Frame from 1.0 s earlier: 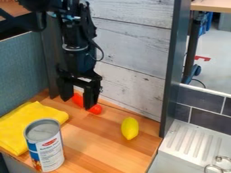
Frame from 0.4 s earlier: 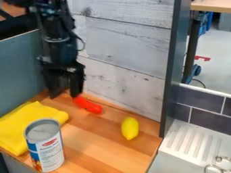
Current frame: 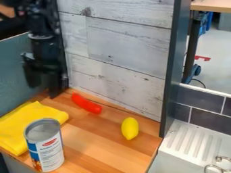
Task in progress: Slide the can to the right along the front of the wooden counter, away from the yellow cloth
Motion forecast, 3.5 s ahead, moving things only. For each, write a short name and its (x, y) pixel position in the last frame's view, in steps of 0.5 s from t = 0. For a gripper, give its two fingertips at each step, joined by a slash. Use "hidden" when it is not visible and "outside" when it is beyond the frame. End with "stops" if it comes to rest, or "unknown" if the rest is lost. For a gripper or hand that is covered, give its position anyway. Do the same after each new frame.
tin can with blue and white label: (45, 145) (45, 145) (47, 145) (51, 147) (56, 148) (68, 152) (96, 161) (103, 163)
black robot gripper: (33, 87)/(54, 95) (13, 93)/(32, 102) (5, 105)/(22, 114) (11, 113)/(27, 124) (17, 122)/(31, 133) (31, 130)/(45, 142) (60, 131)/(78, 143) (58, 126)/(82, 133)

